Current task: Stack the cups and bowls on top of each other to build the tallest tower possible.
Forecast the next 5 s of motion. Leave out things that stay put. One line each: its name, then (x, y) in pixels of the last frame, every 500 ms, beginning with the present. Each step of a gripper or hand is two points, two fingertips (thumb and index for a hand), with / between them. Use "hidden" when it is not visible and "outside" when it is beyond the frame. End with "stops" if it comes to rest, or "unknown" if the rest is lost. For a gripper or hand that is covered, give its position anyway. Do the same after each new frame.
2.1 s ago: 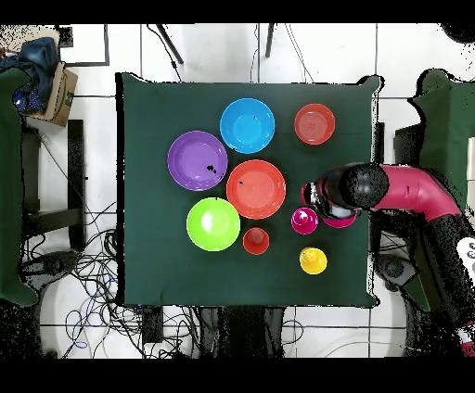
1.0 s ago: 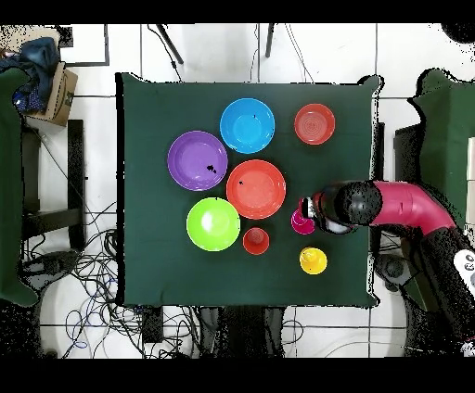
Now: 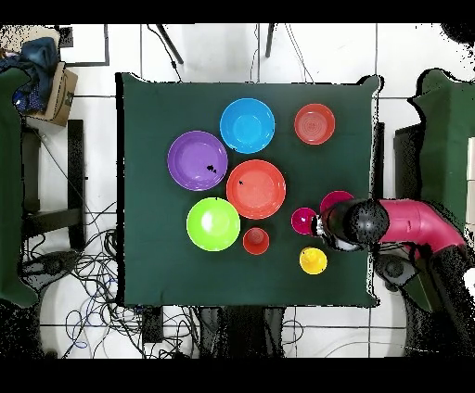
small blue bowl: hidden (340, 211) (338, 211) (338, 212) (339, 212) (346, 212) (360, 208) (373, 200) (377, 191) stops
small magenta bowl: (338, 209) (338, 209) (336, 210) (337, 211) (338, 211) (342, 211) (351, 210) (353, 210) (344, 218) stops
gripper: (321, 225)/(322, 225) (321, 226)/(335, 226) (321, 227)/(335, 227) (321, 226)/(335, 226) (338, 213)/(352, 215) (353, 204)/(367, 207) (363, 191)/(376, 195) (366, 184)/(379, 188) stops

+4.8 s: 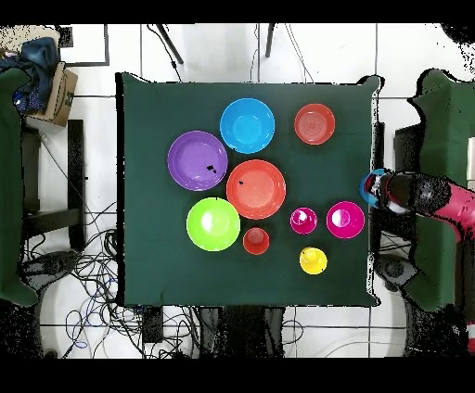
small blue bowl: (378, 188) (378, 188) (370, 185) (364, 176) (361, 172) stops
gripper: (366, 182)/(378, 186) (365, 182)/(377, 185) (359, 170)/(371, 173) (350, 141)/(363, 145) (341, 121)/(354, 126) (345, 112)/(359, 118) (349, 107)/(364, 112) (344, 111)/(359, 117) (342, 115)/(357, 120) (335, 121)/(350, 125) (332, 125)/(346, 129)

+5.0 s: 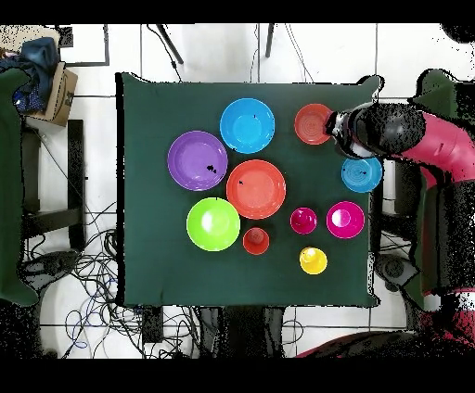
small blue bowl: (361, 172) (361, 172) (361, 172) (361, 172) (361, 172) hidden (361, 172) (361, 172) (360, 183) (364, 184) (367, 183)
gripper: (332, 124)/(347, 129) (333, 132)/(348, 136) (330, 140)/(344, 144) (328, 147)/(342, 150) (325, 154)/(339, 156) (328, 160)/(342, 162) (332, 169)/(346, 170) (336, 180)/(350, 181) (335, 184)/(348, 186) (337, 184)/(346, 185) (345, 185)/(345, 185)

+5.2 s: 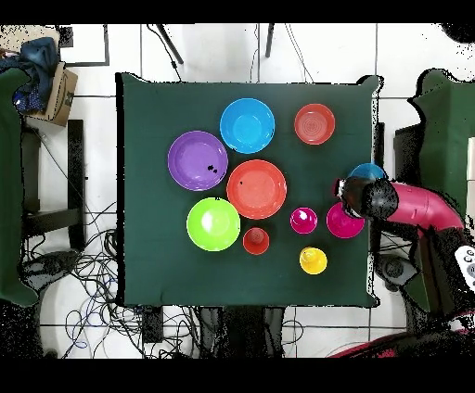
small blue bowl: (367, 184) (375, 194) (385, 199) (387, 195) (377, 194) (369, 197) (365, 197) (359, 196) (350, 195) (346, 194) (345, 200)
gripper: (345, 184)/(345, 184) (353, 190)/(353, 190) (362, 195)/(362, 195) (364, 188)/(364, 188) (353, 189)/(353, 189) (345, 192)/(345, 192) (344, 193)/(344, 193) (339, 193)/(339, 193) (327, 192)/(327, 192) (324, 193)/(324, 193) (323, 202)/(323, 202)

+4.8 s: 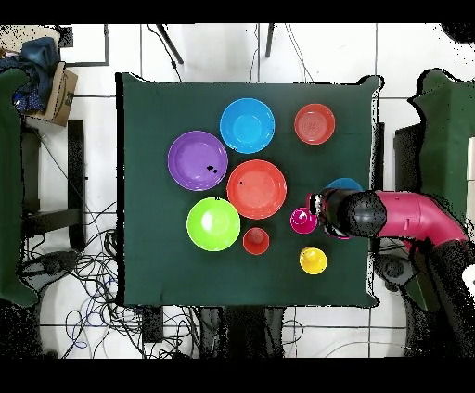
small blue bowl: (344, 199) (345, 201) (345, 202) (346, 196) (347, 192) (347, 202) (351, 215) (353, 218) (349, 216) (345, 213) (342, 212)
gripper: (322, 199)/(322, 199) (324, 206)/(324, 206) (322, 201)/(322, 201) (325, 192)/(325, 192) (324, 190)/(324, 190) (325, 198)/(325, 198) (330, 217)/(330, 217) (331, 218)/(331, 218) (329, 214)/(329, 214) (323, 213)/(323, 213) (321, 211)/(321, 211)

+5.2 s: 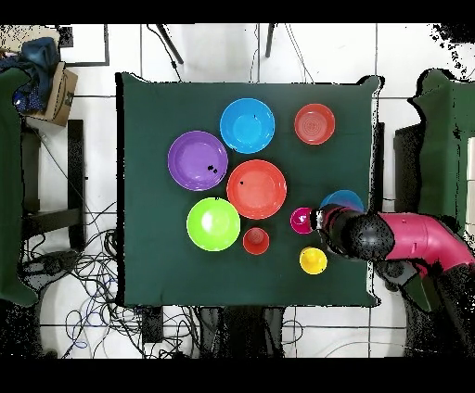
small blue bowl: (342, 211) (341, 212) (344, 215) (349, 217) (347, 217) (344, 219) (346, 220) (355, 222) stops
human hand: outside outside (24, 43)/(36, 67) (7, 42)/(10, 50) outside outside outside outside outside outside outside
gripper: (321, 210)/(321, 210) (320, 211)/(320, 211) (323, 214)/(323, 214) (327, 216)/(327, 216) (327, 216)/(327, 216) (323, 218)/(323, 218) (325, 219)/(325, 219) (334, 221)/(334, 221) stops

